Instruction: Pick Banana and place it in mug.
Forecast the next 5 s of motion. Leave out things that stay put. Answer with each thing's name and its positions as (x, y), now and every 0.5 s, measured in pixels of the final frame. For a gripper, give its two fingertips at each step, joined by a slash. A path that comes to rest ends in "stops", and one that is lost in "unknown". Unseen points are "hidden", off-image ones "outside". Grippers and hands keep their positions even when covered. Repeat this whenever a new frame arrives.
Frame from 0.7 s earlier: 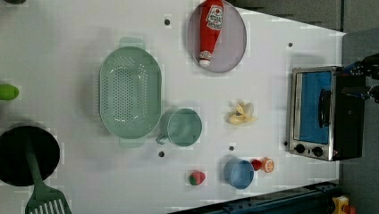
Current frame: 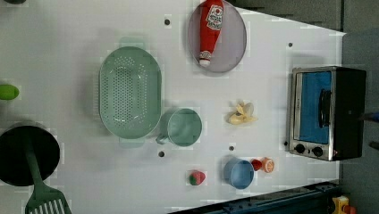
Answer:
peeled toy banana: (242, 114) (242, 114) (242, 114) (241, 114) (240, 113) (243, 111) (283, 114) (326, 114) (281, 128) (228, 129) (202, 128)
robot gripper: (359, 116)/(368, 137) (288, 108)/(303, 124) (248, 108)/(265, 122) (231, 114)/(249, 125) (230, 115)/(245, 122) (234, 113)/(246, 119) (273, 117)/(285, 121) (314, 117)/(327, 121) (270, 132)/(284, 138) (218, 131)/(231, 138) (209, 122)/(222, 135)

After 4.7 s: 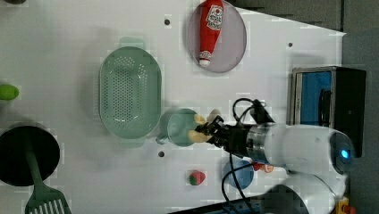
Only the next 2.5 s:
peeled toy banana: (206, 127) (200, 128) (193, 129) (187, 129) stops
robot gripper: (195, 128)/(208, 137) (221, 118)/(234, 133) (246, 107)/(260, 130) (271, 97)/(286, 127) outside outside

